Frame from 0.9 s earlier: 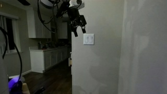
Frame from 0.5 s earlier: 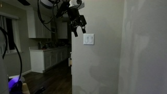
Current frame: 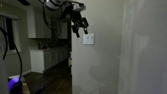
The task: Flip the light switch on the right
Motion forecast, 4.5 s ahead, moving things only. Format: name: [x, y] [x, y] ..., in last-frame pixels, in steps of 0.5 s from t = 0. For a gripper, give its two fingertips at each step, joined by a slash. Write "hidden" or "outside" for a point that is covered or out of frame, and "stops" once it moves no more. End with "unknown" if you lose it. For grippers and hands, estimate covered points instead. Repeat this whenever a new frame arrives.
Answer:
gripper: [86, 34]/[79, 37] [92, 40]/[86, 42] [94, 42]/[92, 42] [93, 38]/[93, 38] [92, 39]/[92, 39] [92, 40]/[92, 40] [91, 39]/[91, 39] [91, 36]/[91, 36] stops

